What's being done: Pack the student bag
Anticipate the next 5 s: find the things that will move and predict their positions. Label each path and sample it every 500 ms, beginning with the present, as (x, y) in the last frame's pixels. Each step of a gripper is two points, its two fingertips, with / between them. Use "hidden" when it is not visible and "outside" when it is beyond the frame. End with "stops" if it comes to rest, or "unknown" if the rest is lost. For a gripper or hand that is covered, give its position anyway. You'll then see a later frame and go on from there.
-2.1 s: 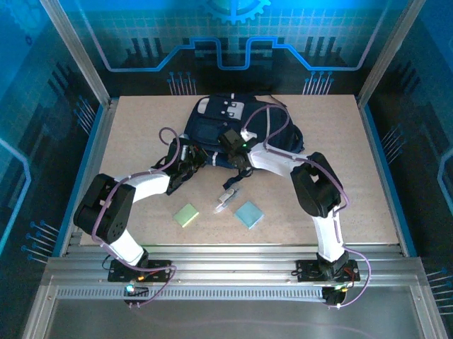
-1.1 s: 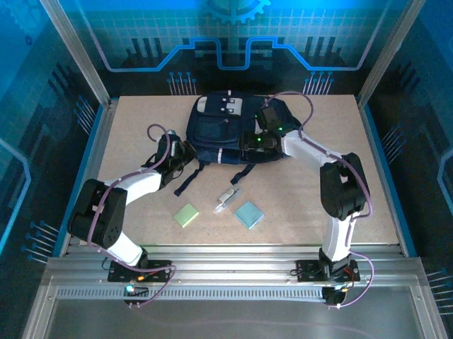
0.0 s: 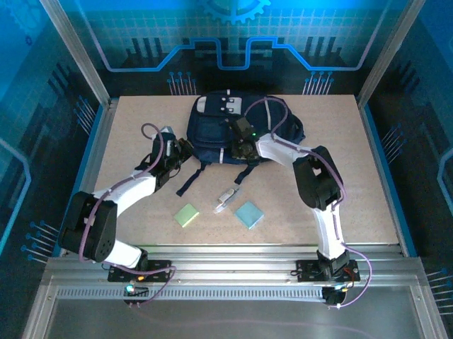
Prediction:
navy blue backpack: (244, 127) (244, 125) (239, 128) (237, 128) (235, 128) (233, 130) stops
left gripper: (195, 150)/(190, 145) (197, 148)/(193, 143) (214, 160)/(209, 151) (209, 156)/(205, 150) (203, 153)/(201, 149) (201, 154)/(198, 151) (200, 156)/(198, 153) (202, 157)/(200, 153) (202, 154)/(200, 150) (202, 145)/(199, 141) (203, 134)/(200, 130)
right gripper: (233, 154)/(233, 147) (235, 151)/(235, 145) (229, 151)/(229, 145) (242, 159)/(242, 153) (255, 166)/(255, 161) (229, 160)/(230, 153) (213, 156)/(213, 149) (214, 158)/(214, 152) (225, 158)/(225, 153) (234, 157)/(233, 152) (234, 156)/(233, 150)

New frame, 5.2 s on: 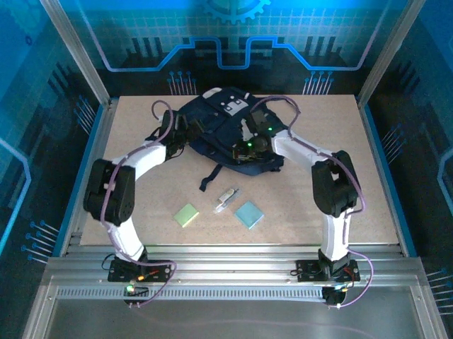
navy blue backpack: (231, 130) (214, 132) stops
left gripper: (203, 130)/(200, 126) (204, 143)/(198, 134) (211, 158)/(209, 153) (210, 151)/(207, 147) (210, 148)/(208, 144) (212, 149)/(209, 145) stops
right gripper: (234, 155)/(233, 150) (209, 155)/(208, 149) (215, 164)/(214, 158) (238, 163)/(237, 157) (231, 165)/(230, 157) (217, 166)/(215, 157) (213, 167)/(211, 157) (211, 166)/(211, 157) (212, 165)/(211, 155) (213, 163)/(212, 154) (212, 167)/(211, 160)

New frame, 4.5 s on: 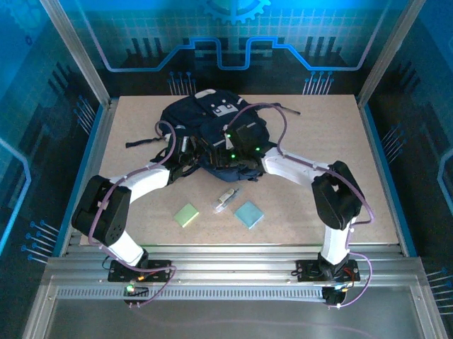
navy blue backpack: (216, 134) (215, 134) (215, 134) (217, 133) (232, 133) (253, 139) (256, 138) (256, 137) (256, 136) (255, 135) (252, 134)
clear plastic stationery case: (227, 199) (227, 199) (227, 199) (227, 199) (227, 199) (212, 204) (208, 205) stops
left gripper: (213, 150)/(210, 146) (211, 152)/(208, 148) (210, 153)/(207, 149) (210, 149)/(207, 145) (217, 142)/(214, 138) (223, 127)/(219, 119) (220, 143)/(215, 134) (215, 158)/(212, 152) (214, 159)/(211, 154) (213, 154)/(210, 150) (210, 150)/(206, 144)
right gripper: (213, 163)/(212, 154) (212, 167)/(211, 160) (213, 170)/(212, 165) (245, 162)/(245, 157) (264, 160)/(263, 154) (241, 167)/(240, 161) (228, 161)/(227, 155) (231, 167)/(230, 161) (254, 172)/(253, 166) (277, 162)/(277, 157) (281, 155)/(280, 148)

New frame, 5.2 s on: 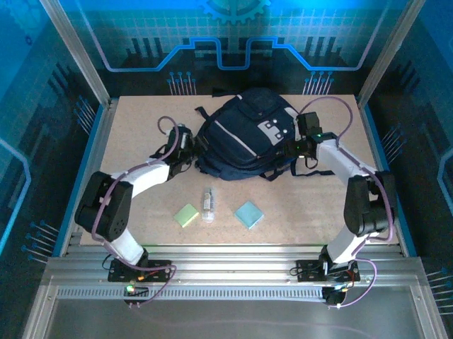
left gripper: (208, 148)/(204, 141) (204, 153)/(198, 143) (211, 166)/(207, 158) (212, 165)/(208, 158) (214, 164)/(209, 155) (216, 169)/(212, 160) (219, 174)/(214, 165) (217, 174)/(213, 165) (222, 167)/(217, 157) (232, 165)/(228, 155) (234, 166)/(231, 157)
right gripper: (278, 153)/(277, 146) (258, 155)/(257, 142) (243, 160)/(242, 149) (229, 169)/(229, 157) (243, 159)/(244, 147) (231, 158)/(234, 147) (220, 157)/(224, 147) (227, 160)/(231, 149) (241, 153)/(243, 148) stops

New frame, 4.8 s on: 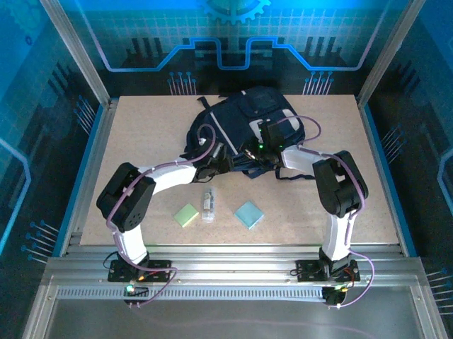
navy blue backpack: (246, 130) (246, 130) (246, 129) (246, 129) (246, 130) (251, 133) (255, 137) (256, 139) (255, 139) (251, 138) (246, 135)
left gripper: (234, 167)/(231, 157) (234, 163)/(232, 155) (234, 160)/(232, 154) (230, 161)/(229, 156) (227, 161)/(227, 156) (241, 163)/(241, 158) (254, 165)/(255, 160) (250, 163)/(251, 157) (234, 157)/(235, 153) (224, 156)/(224, 151) (241, 159)/(241, 154)
right gripper: (241, 151)/(243, 146) (240, 151)/(243, 146) (239, 151)/(242, 146) (240, 151)/(243, 146) (244, 152)/(247, 146) (256, 151)/(259, 144) (267, 150)/(271, 142) (273, 150)/(277, 141) (275, 149)/(278, 142) (276, 143)/(279, 137) (272, 137)/(277, 129)

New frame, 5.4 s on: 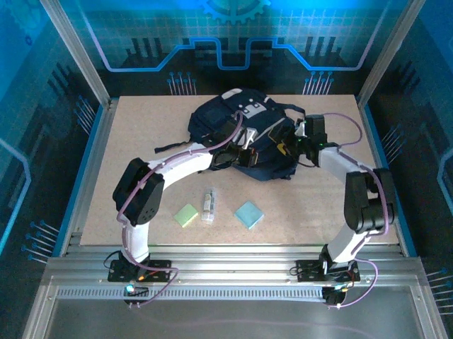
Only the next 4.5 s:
light blue sticky note pad: (249, 215) (249, 215) (249, 215) (249, 215) (249, 215) (248, 213) (245, 213) (242, 214) (245, 206) (271, 176)
left gripper: (256, 160)/(257, 155) (238, 160)/(238, 156) (229, 159)/(228, 152) (222, 157)/(220, 149) (215, 156)/(212, 146) (211, 156)/(209, 145) (211, 155)/(208, 145) (212, 155)/(209, 145) (217, 151)/(214, 140) (243, 147)/(243, 135)
right gripper: (269, 137)/(275, 128) (265, 145)/(269, 139) (259, 169)/(259, 162) (252, 197)/(248, 189) (244, 226)/(237, 217) (242, 231)/(232, 221) (238, 229)/(229, 218) (236, 227)/(227, 217) (238, 217)/(232, 208) (262, 183)/(260, 173)

